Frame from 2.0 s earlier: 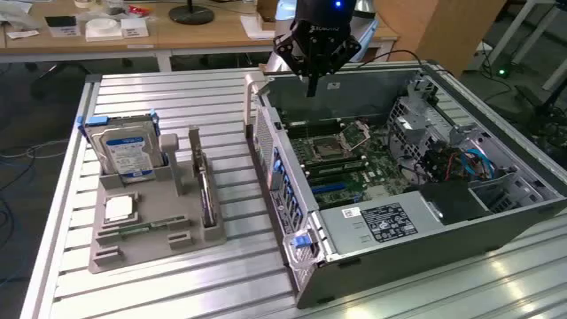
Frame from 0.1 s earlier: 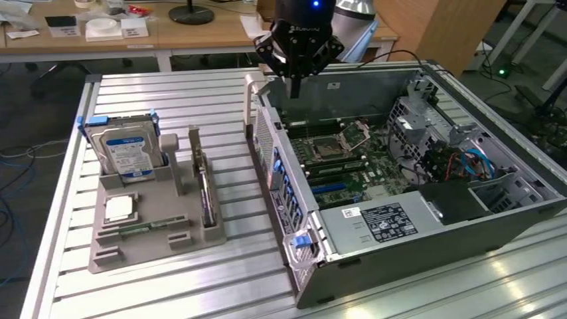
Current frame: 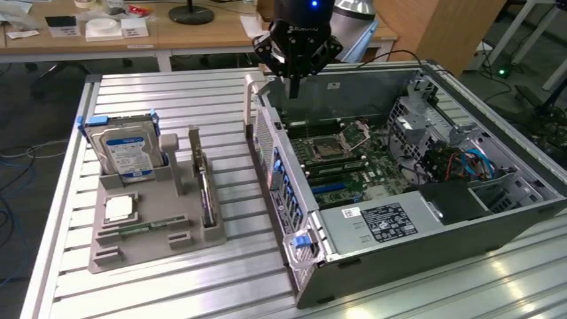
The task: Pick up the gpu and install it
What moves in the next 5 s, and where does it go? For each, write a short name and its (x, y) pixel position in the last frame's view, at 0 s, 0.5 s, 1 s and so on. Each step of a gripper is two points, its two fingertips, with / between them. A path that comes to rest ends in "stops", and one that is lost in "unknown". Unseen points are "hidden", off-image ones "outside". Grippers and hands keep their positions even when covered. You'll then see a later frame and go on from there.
gripper: (290, 95)/(290, 95) (287, 95)/(286, 95) (283, 96)/(282, 96) (278, 96)/(278, 96) (274, 97)/(273, 97) (270, 97)/(269, 97) (266, 97)/(265, 98) (262, 98)/(261, 98) (257, 98)/(257, 98) (253, 99)/(253, 99) (249, 99)/(249, 99)

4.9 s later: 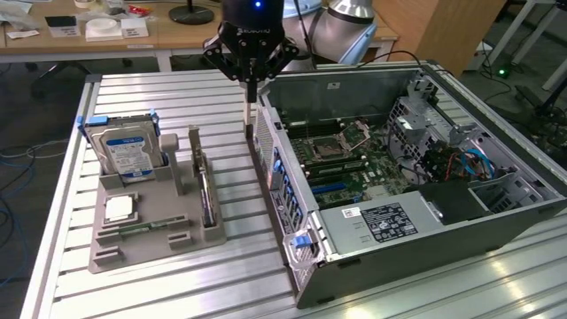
gripper: (250, 99)/(250, 99) (246, 100)/(246, 100) (241, 100)/(241, 100) (237, 101)/(237, 101) (233, 101)/(232, 101) (228, 102)/(228, 102) (224, 102)/(223, 102) (219, 103)/(219, 103) (215, 103)/(215, 103) (211, 103)/(211, 104) (207, 104)/(207, 104)

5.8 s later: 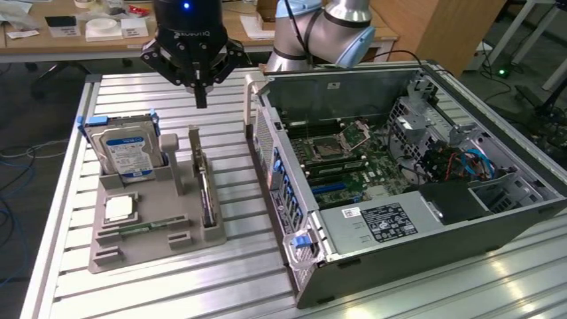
gripper: (201, 105)/(201, 105) (197, 105)/(197, 105) (193, 106)/(193, 106) (190, 106)/(189, 106) (185, 106)/(185, 106) (184, 108)/(183, 108) (184, 108)/(183, 108) (184, 108)/(183, 108) (184, 108)/(183, 108) (188, 108)/(178, 109) (196, 107)/(170, 108)

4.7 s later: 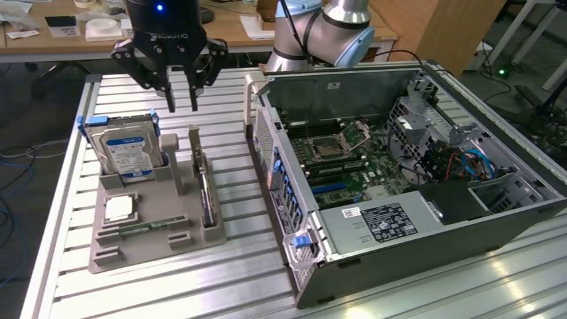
gripper: (192, 108)/(175, 109) (198, 107)/(168, 108) (199, 107)/(168, 108) (199, 108)/(168, 111) (199, 111)/(168, 113) (200, 113)/(168, 116) (200, 115)/(168, 118) (200, 117)/(169, 121) (200, 119)/(169, 123) stops

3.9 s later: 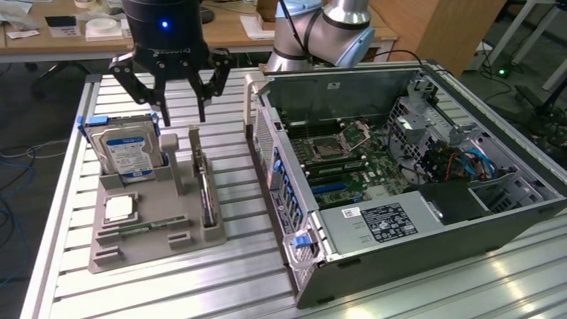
gripper: (200, 119)/(169, 122) (200, 120)/(169, 124) (201, 121)/(169, 125) (201, 123)/(170, 127) (201, 124)/(170, 128) (201, 126)/(170, 129) (201, 127)/(170, 131) (201, 128)/(171, 132) stops

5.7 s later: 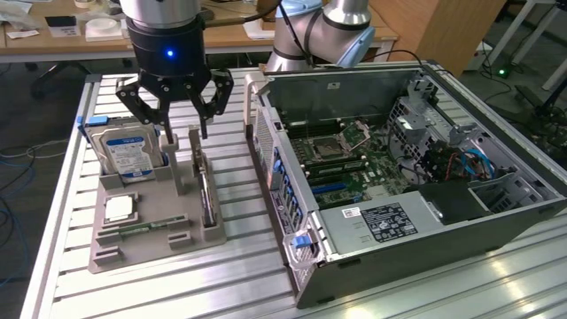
gripper: (202, 135)/(172, 139) (202, 137)/(172, 141) (203, 139)/(172, 143) (203, 141)/(173, 145) (203, 142)/(173, 146) (203, 144)/(173, 148) (203, 145)/(173, 150) (204, 147)/(174, 151) (204, 148)/(174, 153) stops

